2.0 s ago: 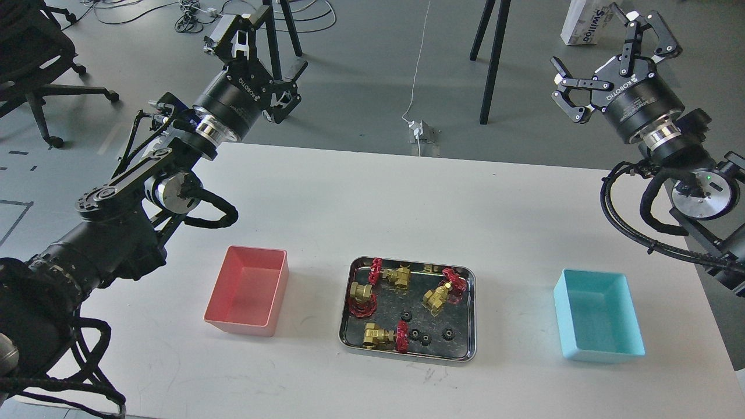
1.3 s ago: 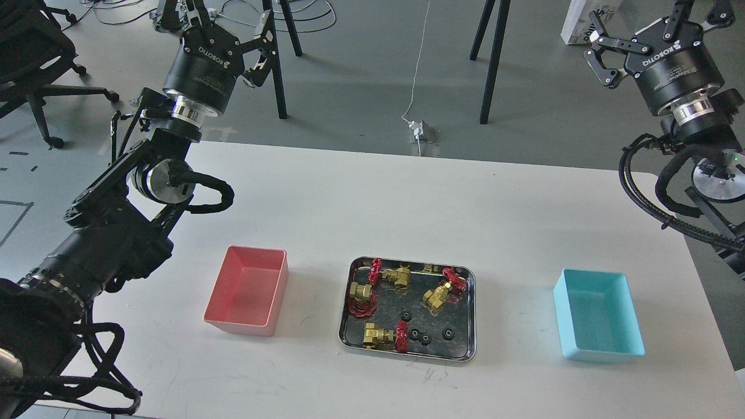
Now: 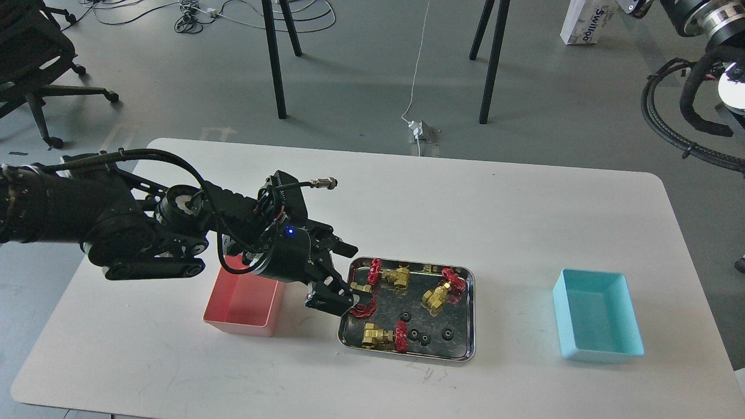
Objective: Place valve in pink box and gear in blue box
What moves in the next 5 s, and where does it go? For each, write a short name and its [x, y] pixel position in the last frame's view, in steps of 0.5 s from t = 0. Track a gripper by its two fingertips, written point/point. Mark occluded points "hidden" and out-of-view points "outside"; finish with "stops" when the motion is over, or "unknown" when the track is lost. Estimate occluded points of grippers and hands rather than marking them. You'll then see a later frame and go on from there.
brass valve with red handwheel: [362, 299] [362, 299] [362, 299] [362, 299] [362, 299] [363, 300] [364, 299] [364, 295] [356, 282] [316, 272] [266, 267]
robot's left gripper: [362, 303]/[348, 262] [362, 306]/[347, 267] [359, 308]/[345, 276] [362, 305]/[352, 280] [362, 308]/[354, 289] [362, 303]/[357, 289] [363, 298]/[359, 287] [363, 292]/[360, 284] [354, 276]/[351, 269] [310, 218]/[306, 211] [251, 260]/[246, 253]

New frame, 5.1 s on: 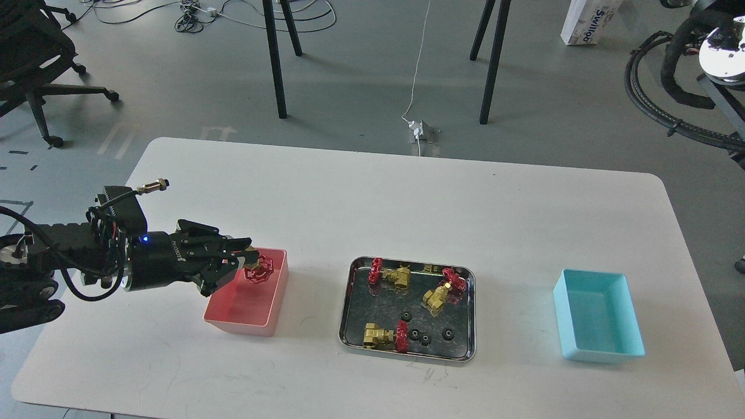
brass valve with red handwheel: [255, 265] [251, 274] [251, 283] [250, 290] stops
robot's left gripper: [249, 260]/[244, 254] [246, 269]/[241, 262] [248, 279]/[243, 272] [249, 292]/[240, 277] [254, 260]/[236, 237] [296, 112]/[282, 127] outside outside/[324, 21] outside/[334, 27] outside/[333, 37] outside/[333, 43]
robot's right gripper: outside outside outside outside outside [529, 4]/[529, 57] [442, 231]/[480, 220] [455, 325]/[472, 302] [442, 332]/[456, 313] [439, 339]/[451, 321] [439, 339]/[451, 322]

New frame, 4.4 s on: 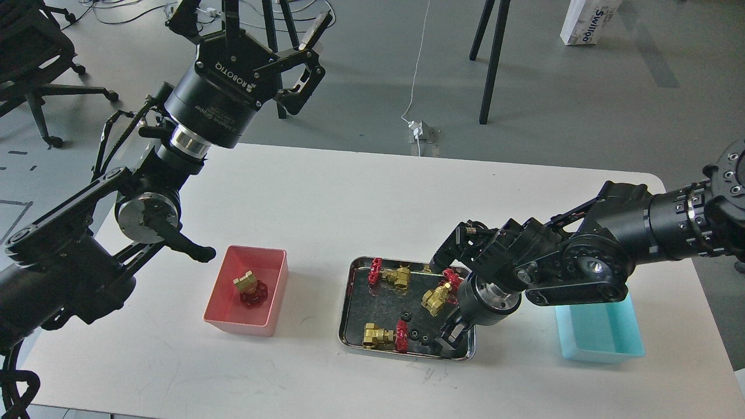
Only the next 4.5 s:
small black gear: [448, 334] [447, 336] [446, 338] [446, 340] [443, 328] [471, 267] [532, 220] [558, 262] [584, 303] [588, 322]
robot's left gripper: outside/[333, 35] outside/[332, 43] outside/[335, 47] outside/[337, 50] outside/[338, 53] [289, 3]/[342, 55] [308, 11]/[359, 63] [320, 17]/[369, 67] [319, 20]/[368, 70] outside/[341, 37]
robot's right gripper: [439, 338]/[452, 320] [438, 339]/[450, 322] [440, 339]/[452, 322] [443, 339]/[450, 329] [445, 334]/[447, 331] [435, 263]/[438, 261] [566, 234]/[569, 234] [592, 287]/[596, 287] [577, 269]/[622, 270] [545, 41]/[551, 92]

